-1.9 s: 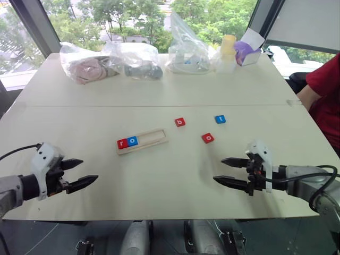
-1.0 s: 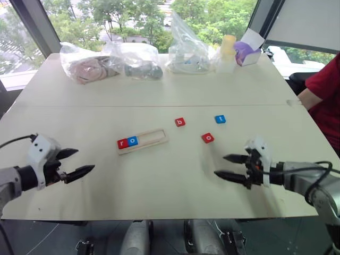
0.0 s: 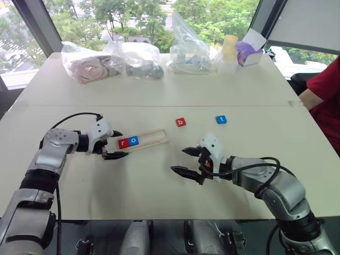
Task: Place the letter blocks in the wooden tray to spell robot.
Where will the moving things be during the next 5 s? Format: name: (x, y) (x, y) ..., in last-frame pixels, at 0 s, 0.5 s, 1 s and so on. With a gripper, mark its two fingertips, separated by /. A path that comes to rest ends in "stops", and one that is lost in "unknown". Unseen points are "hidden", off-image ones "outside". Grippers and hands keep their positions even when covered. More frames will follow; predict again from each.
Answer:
wooden tray: (143, 142) (148, 143) (161, 149) stops
red r block: (123, 143) (128, 144) (141, 147) stops
blue o block: (133, 141) (138, 142) (152, 147) stops
red b block: (180, 122) (180, 122) (180, 122) (180, 122) (179, 122) (183, 122) (221, 128) (228, 152) (229, 152) stops
left gripper: (123, 134)/(129, 154) (129, 137)/(133, 154) (144, 140)/(143, 159) (140, 138)/(141, 159) (124, 123)/(130, 146) (125, 125)/(135, 148) (152, 130)/(161, 155) (164, 131)/(170, 156) (158, 135)/(163, 161) (153, 140)/(155, 167) (143, 145)/(146, 172)
right gripper: (181, 150)/(171, 167) (193, 148)/(181, 163) (213, 145)/(198, 156) (206, 128)/(190, 136) (180, 118)/(172, 127) (185, 119)/(179, 125) (223, 126)/(215, 131) (231, 149)/(222, 152) (230, 145)/(223, 157) (229, 141)/(225, 161) (225, 148)/(224, 158)

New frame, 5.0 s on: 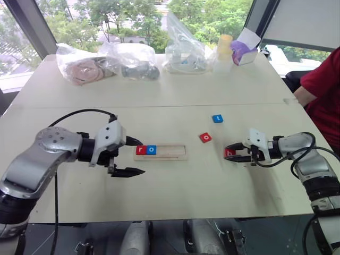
red b block: (230, 153) (173, 131) (166, 142) (164, 148) (163, 149) stops
red o block: (205, 138) hidden hidden hidden hidden (207, 138) (207, 138) (211, 137) (221, 140) (226, 143) (226, 143)
left gripper: (143, 145)/(146, 172) (113, 144)/(118, 168) (115, 143)/(122, 167) (117, 142)/(123, 167) (118, 143)/(125, 167) (134, 137)/(142, 161) (154, 133)/(162, 155) (162, 132)/(171, 154) (171, 134)/(178, 157) (169, 135)/(174, 160) (152, 136)/(156, 162)
right gripper: (225, 148)/(224, 158) (168, 126)/(166, 137) (161, 138)/(158, 148) (160, 143)/(158, 153) (159, 139)/(156, 157) (194, 132)/(182, 144) (213, 131)/(197, 138) (215, 133)/(204, 140) (224, 138)/(214, 142) (232, 139)/(212, 143) (228, 136)/(217, 150)

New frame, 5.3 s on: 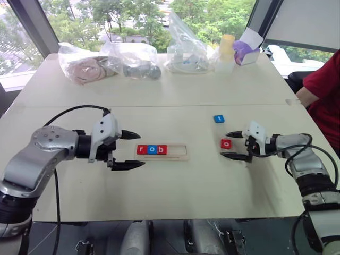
red o block: (226, 143) (209, 146) (188, 149) (172, 151) (173, 150) stops
blue t block: (219, 119) (219, 119) (219, 119) (219, 119) (219, 119) (219, 119) (219, 119) (219, 119) (222, 122) (222, 137) (222, 146)
left gripper: (141, 137)/(146, 163) (137, 138)/(142, 164) (134, 140)/(140, 165) (133, 141)/(139, 165) (134, 139)/(140, 163) (135, 138)/(141, 162) (141, 133)/(148, 157) (154, 124)/(162, 147) (163, 122)/(170, 144) (171, 131)/(175, 156) (167, 135)/(171, 162)
right gripper: (225, 135)/(220, 154) (207, 138)/(203, 154) (186, 142)/(184, 156) (170, 145)/(168, 157) (170, 144)/(168, 155) (172, 137)/(169, 153) (200, 120)/(189, 135) (223, 112)/(206, 120) (225, 119)/(214, 121) (226, 134)/(215, 135) (232, 135)/(218, 139)

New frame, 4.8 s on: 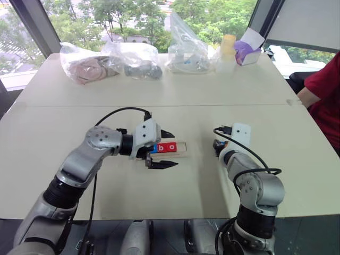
red r block: hidden (142, 149) (142, 149) (142, 149) (142, 149) (142, 149) (142, 149) (146, 156) stops
blue t block: (222, 146) (222, 148) (223, 148) (207, 142) (189, 140) (184, 147) (181, 146) (182, 142) stops
left gripper: (175, 137)/(178, 164) (156, 134)/(159, 159) (147, 130)/(151, 155) (140, 132)/(145, 156) (134, 133)/(141, 156) (132, 134)/(141, 157) (132, 138)/(141, 160) (132, 138)/(141, 160) (133, 138)/(141, 160) (131, 140)/(141, 162) (130, 142)/(140, 164)
right gripper: (226, 142)/(216, 143) (241, 123)/(222, 133) (226, 137)/(222, 156) (209, 135)/(206, 149) (190, 135)/(188, 146) (184, 141)/(183, 152) (181, 141)/(180, 152) (178, 137)/(180, 158) (185, 130)/(181, 149) (189, 129)/(184, 148) (192, 127)/(187, 147)

